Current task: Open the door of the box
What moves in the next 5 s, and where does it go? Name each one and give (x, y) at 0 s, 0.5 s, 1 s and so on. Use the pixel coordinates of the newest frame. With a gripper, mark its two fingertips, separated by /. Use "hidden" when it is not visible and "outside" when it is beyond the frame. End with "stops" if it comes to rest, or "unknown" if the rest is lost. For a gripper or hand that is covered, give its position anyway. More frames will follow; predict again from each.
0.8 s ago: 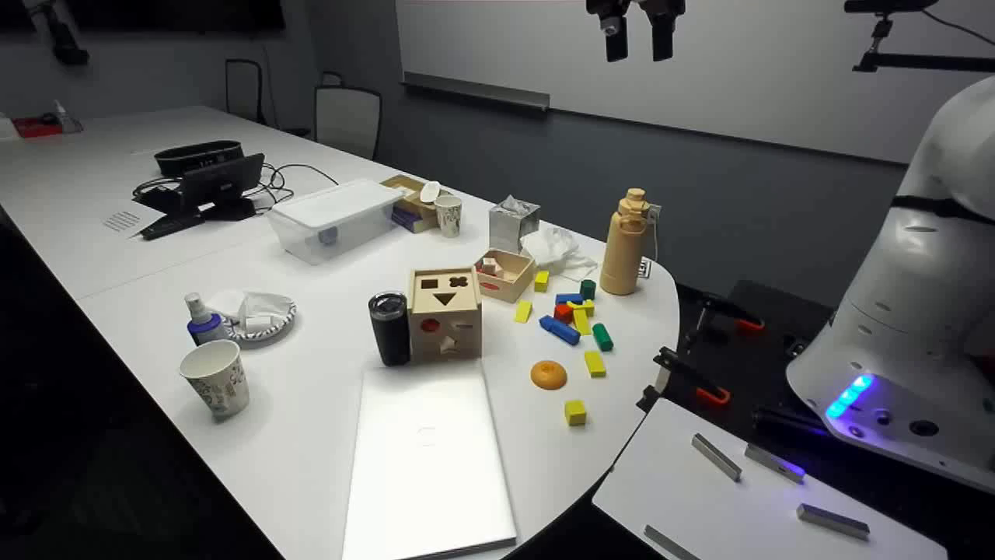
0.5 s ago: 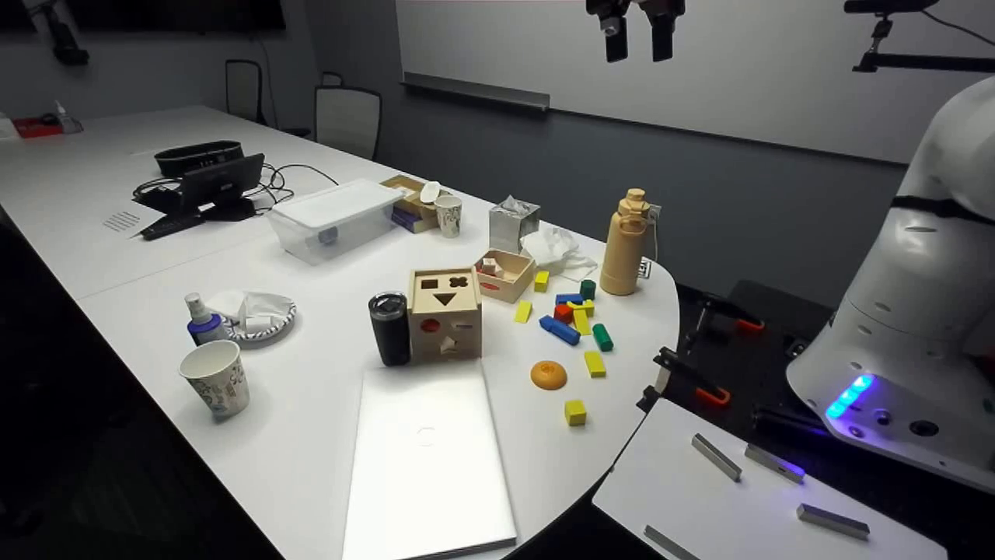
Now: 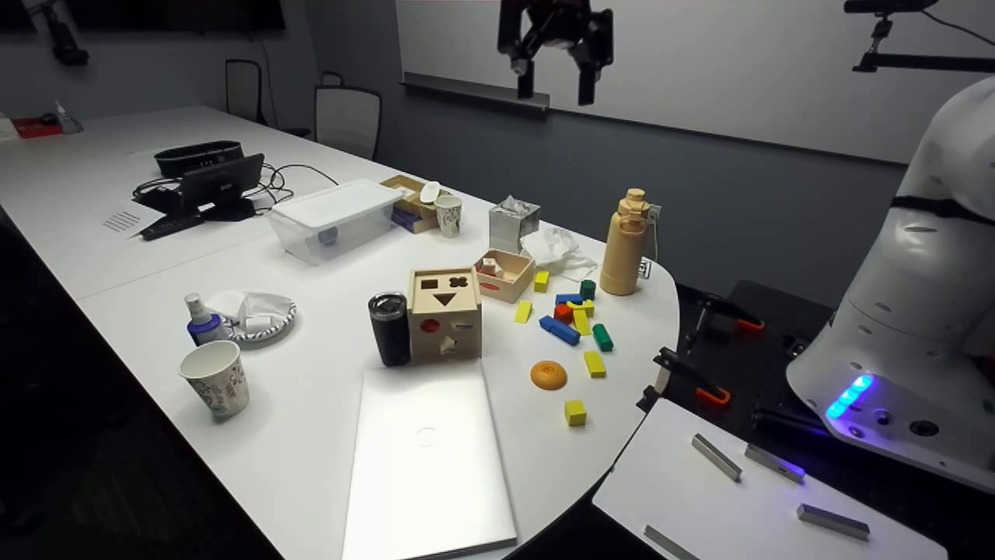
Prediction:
gripper: (580, 105)/(525, 99) (502, 204)/(440, 201) (489, 254)/(435, 252) (479, 281)/(430, 280) (468, 288)/(422, 286) (458, 290)/(415, 288) (458, 282)/(416, 280) (468, 282)/(427, 282) (467, 289)/(426, 291) stops

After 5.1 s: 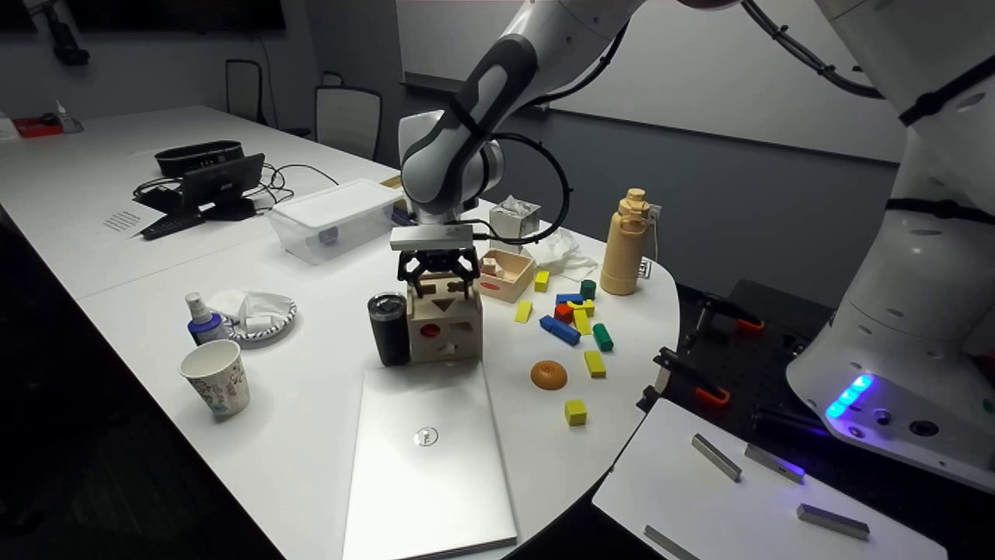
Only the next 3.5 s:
wooden box door with shape cutouts: (443, 297) (441, 301) (441, 306) (441, 310) stops
gripper: (464, 296)/(422, 298) (462, 302)/(417, 304) (461, 308)/(416, 312) (461, 313)/(415, 316) (462, 318)/(415, 322) (462, 323)/(415, 327) (461, 315)/(414, 318) (449, 286)/(401, 287)

